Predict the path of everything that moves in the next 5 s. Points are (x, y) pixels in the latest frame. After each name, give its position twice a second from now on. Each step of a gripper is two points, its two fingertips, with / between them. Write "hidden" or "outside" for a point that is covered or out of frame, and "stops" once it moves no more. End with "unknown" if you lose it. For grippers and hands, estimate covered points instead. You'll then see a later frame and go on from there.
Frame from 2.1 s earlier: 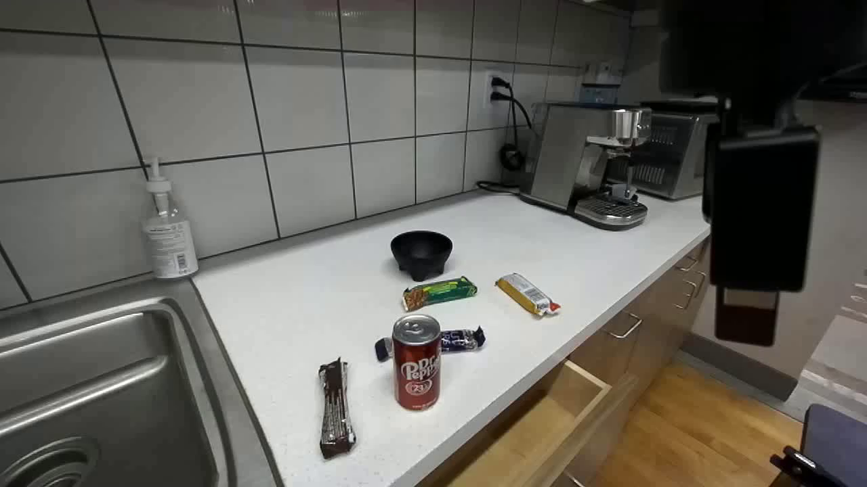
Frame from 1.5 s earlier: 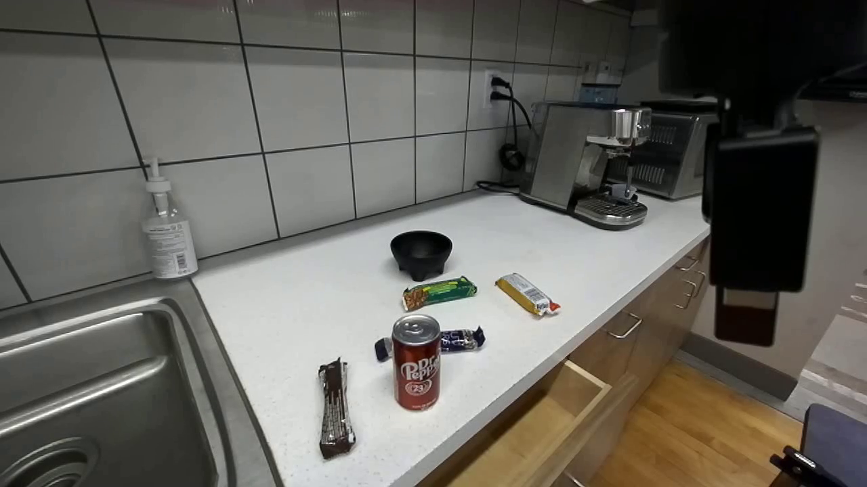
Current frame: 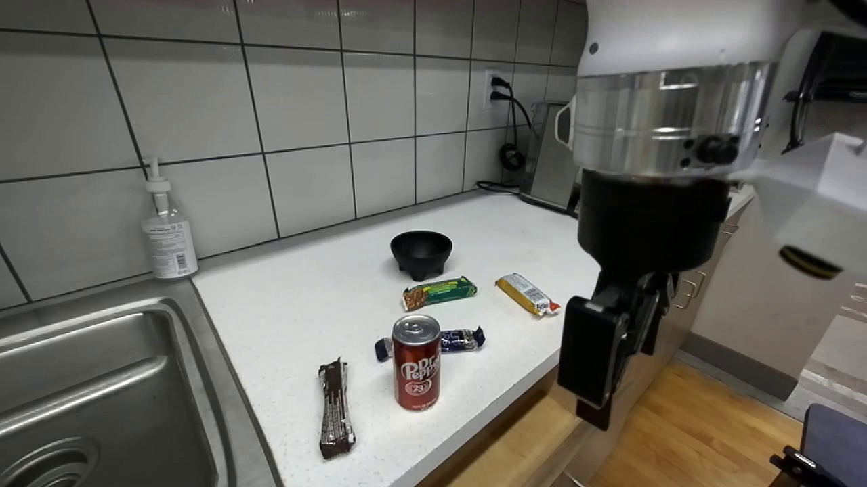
gripper: (632, 347)/(594, 414) (617, 390)/(573, 451) (600, 408)/(552, 459) (578, 401)/(532, 445) (559, 397)/(515, 439) (545, 395)/(505, 441) (547, 406)/(513, 457) (546, 412)/(512, 463) (543, 420)/(510, 471) (540, 422)/(509, 471) (536, 418)/(506, 466)

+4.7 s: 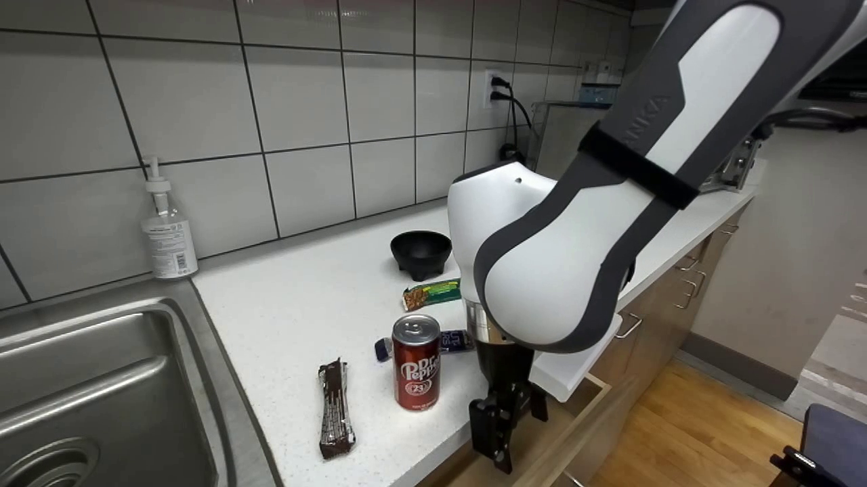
wooden drawer: (523, 437) (523, 437) (523, 437) (523, 437) (523, 437) (523, 437) (526, 438) (538, 441) (556, 446) (572, 450) (581, 452)
gripper: (537, 418)/(506, 466) (536, 418)/(506, 467) (537, 420)/(507, 469) (536, 420)/(506, 469) (534, 427)/(503, 476) (536, 434)/(505, 483) (543, 440)/outside (567, 461)/outside (596, 486)/outside outside outside

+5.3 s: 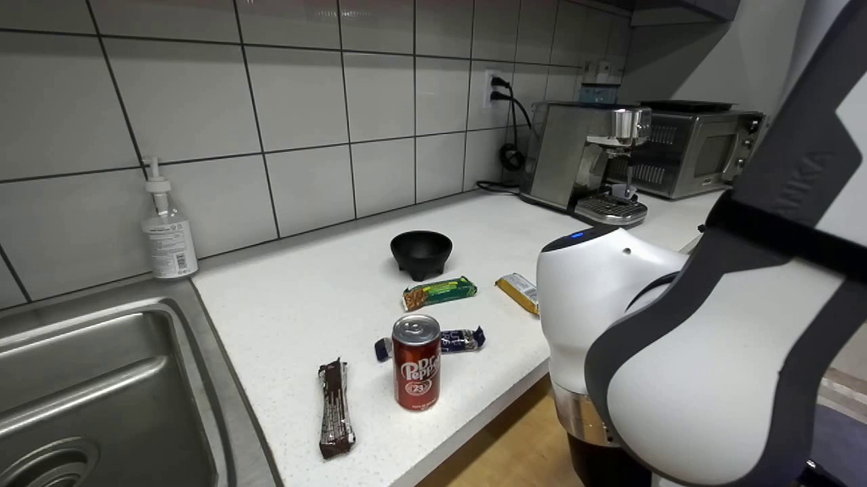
gripper: outside outside outside outside outside outside (504, 465)/outside (471, 454)/outside (443, 454)/outside (417, 438)/outside (396, 428)/(317, 473)

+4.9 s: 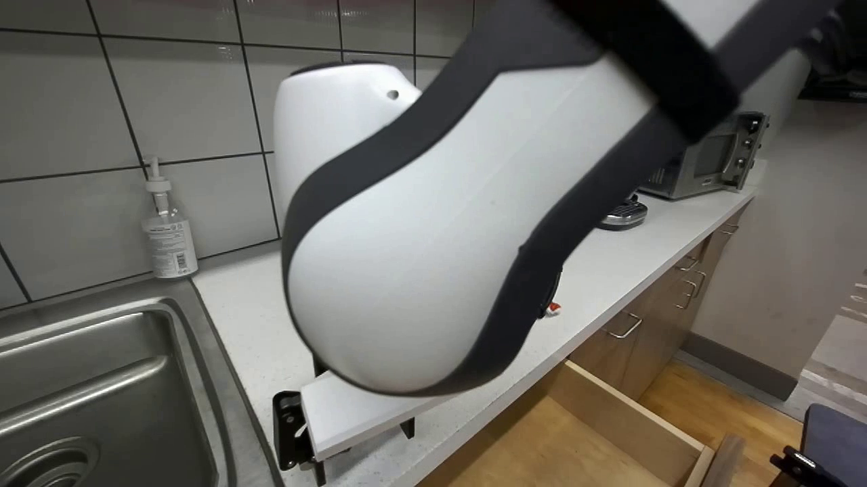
brown wrapped snack bar: hidden (335, 409) (335, 409) (335, 409) (335, 409) (335, 409) (334, 408) (329, 408) (324, 403) (321, 385) (328, 364)
gripper: (402, 428)/(325, 473) (377, 424)/(296, 468) (359, 415)/(277, 459) (358, 406)/(281, 447) (366, 396)/(295, 431) (360, 391)/(289, 425) (352, 396)/(297, 422) (328, 403)/(314, 409) (332, 394)/(320, 399) (327, 377)/(315, 382) (329, 357)/(316, 361)

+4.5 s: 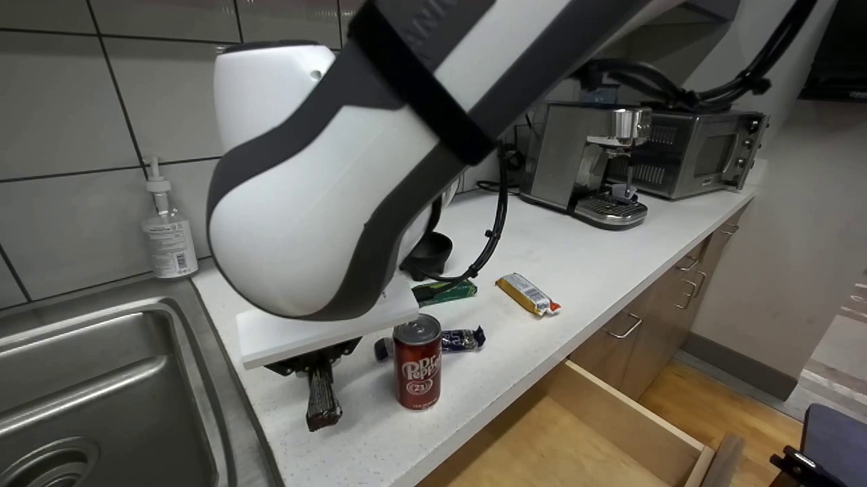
brown wrapped snack bar: (321, 384) (329, 363) (336, 341) (387, 326) (439, 311) (487, 334) (531, 359) (539, 402) (546, 446) (553, 480) hidden
gripper: (327, 376)/(315, 381) (329, 355)/(317, 360) (339, 332)/(327, 336) (373, 315)/(361, 319) (435, 302)/(423, 305) (486, 316)/(474, 319) (528, 348)/(517, 351) (555, 399)/(543, 403) (558, 455)/(546, 458) (556, 481)/(544, 481) outside

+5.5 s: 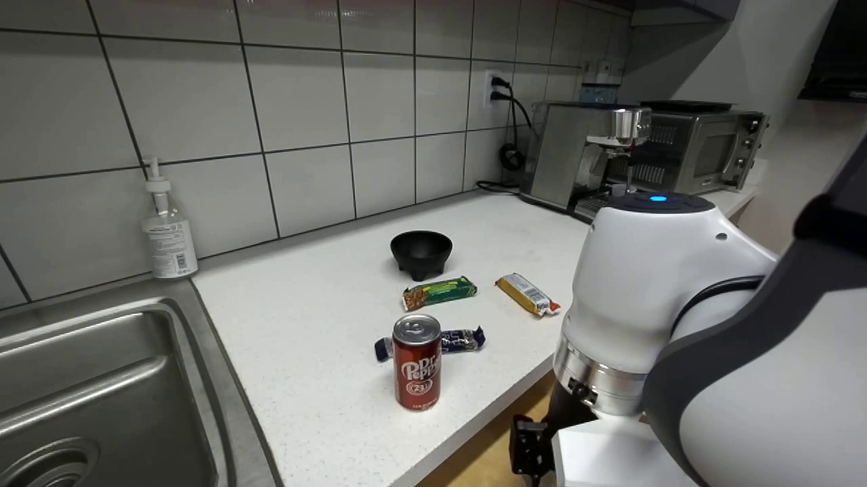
gripper: outside (596, 454)/(526, 455) (620, 424)/(553, 439) (626, 394)/(563, 419) (618, 369)/(561, 403) (589, 349)/(549, 392) (549, 344)/(520, 387) (522, 317)/(504, 358) (518, 305)/(509, 346) stops

